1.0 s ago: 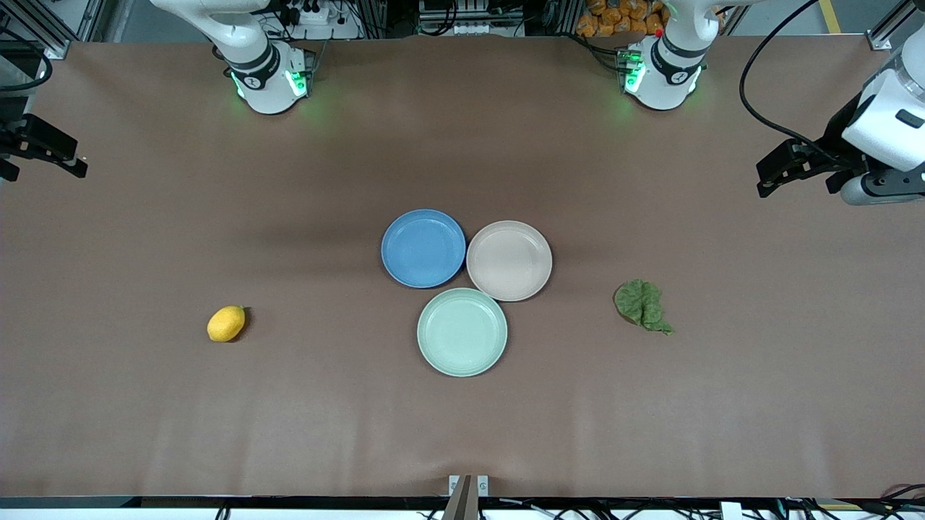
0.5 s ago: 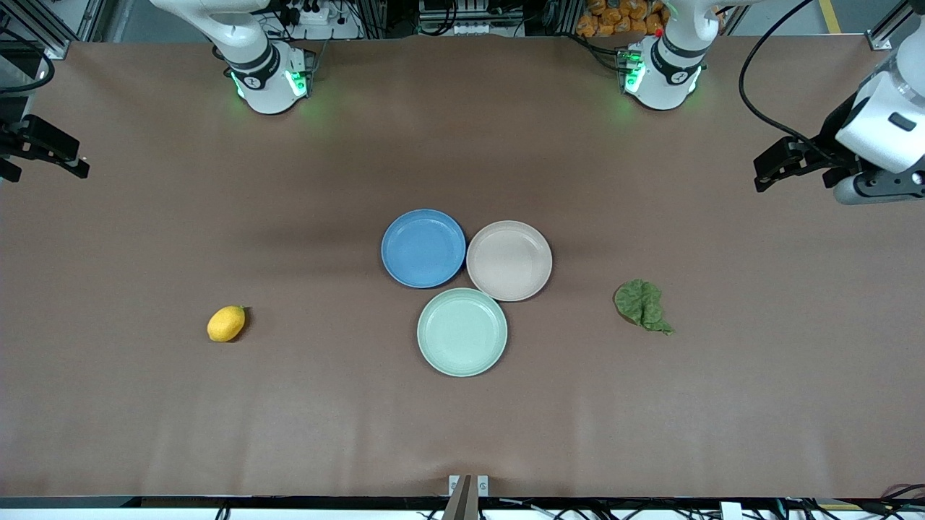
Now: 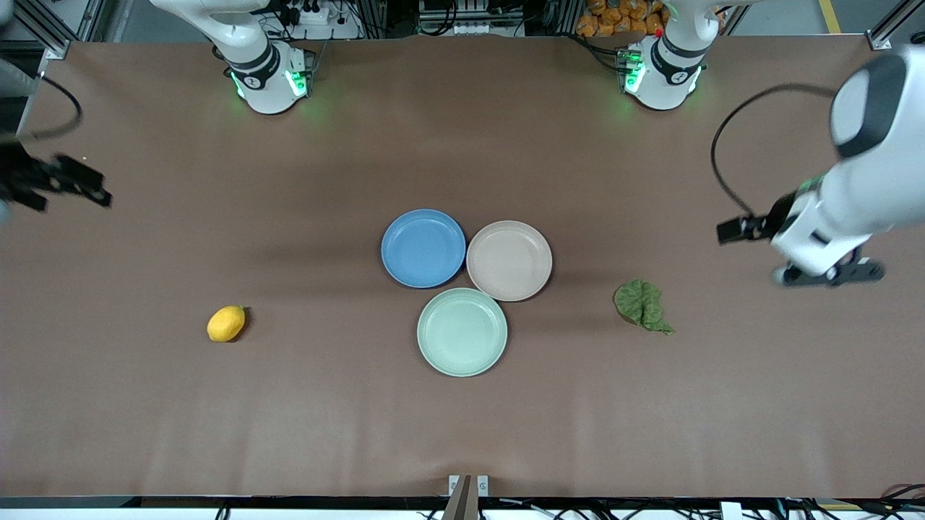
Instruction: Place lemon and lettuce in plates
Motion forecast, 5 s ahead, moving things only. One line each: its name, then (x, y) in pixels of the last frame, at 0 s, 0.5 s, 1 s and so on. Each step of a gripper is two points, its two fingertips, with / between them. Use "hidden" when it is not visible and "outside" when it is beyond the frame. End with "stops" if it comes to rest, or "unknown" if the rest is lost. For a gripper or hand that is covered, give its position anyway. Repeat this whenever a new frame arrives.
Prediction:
yellow lemon: (227, 324) (227, 324) (227, 324) (227, 324) (226, 324) (227, 321) (230, 313) (273, 297) (359, 267) (403, 260) (413, 265)
green lettuce leaf: (642, 305) (642, 305) (642, 305) (642, 305) (645, 306) (654, 305) (654, 295) (630, 281) hidden hidden hidden
robot's left gripper: (722, 240)/(775, 236) (685, 291)/(730, 287) (657, 302)/(696, 299) (634, 307)/(670, 303) (626, 311)/(650, 309) (644, 311)/(645, 311) (644, 301)/(646, 301) (623, 289)/(625, 288) (572, 269)/(574, 269) (523, 250)/(524, 249) (515, 254)/(521, 252)
robot's right gripper: (51, 207)/(110, 203) (129, 291)/(179, 287) (161, 318)/(205, 319) (188, 321)/(223, 333) (204, 319)/(238, 331) (210, 322)/(234, 328) (212, 316)/(238, 320) (254, 299)/(280, 302) (348, 260)/(374, 269) (401, 245)/(423, 257) (393, 245)/(425, 265)

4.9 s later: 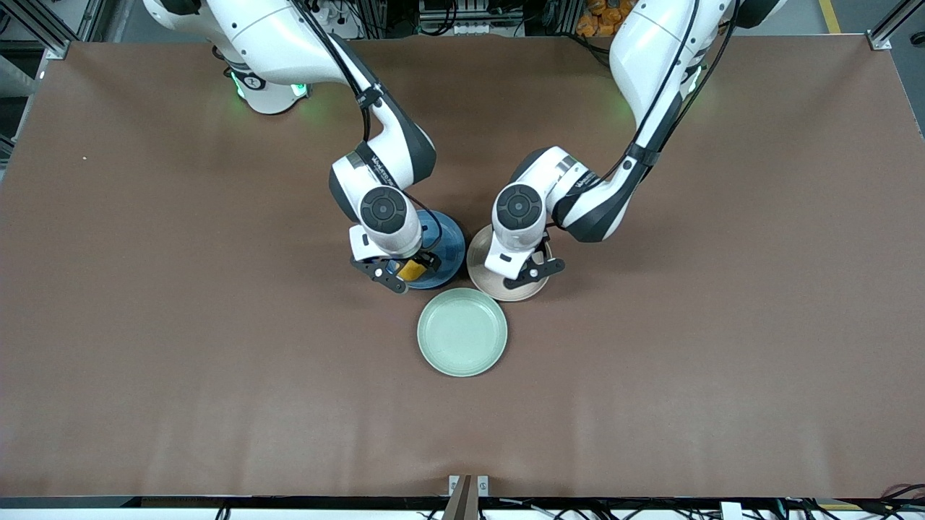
robot's left gripper: (517, 252)/(519, 251) (503, 274)/(530, 263) (551, 284)/(595, 269) (609, 262)/(660, 248) (666, 244)/(722, 234) (705, 241)/(764, 233) (744, 217)/(806, 209) (757, 204)/(821, 196) (752, 197)/(815, 193) (747, 187)/(809, 184) (747, 187)/(809, 184)
robot's right gripper: (395, 243)/(427, 262) (354, 265)/(388, 284) (285, 294)/(321, 305) (217, 310)/(255, 314) (192, 301)/(232, 296) (150, 257)/(196, 249) (64, 239)/(123, 227) (3, 194)/(69, 182) outside/(61, 167) stops

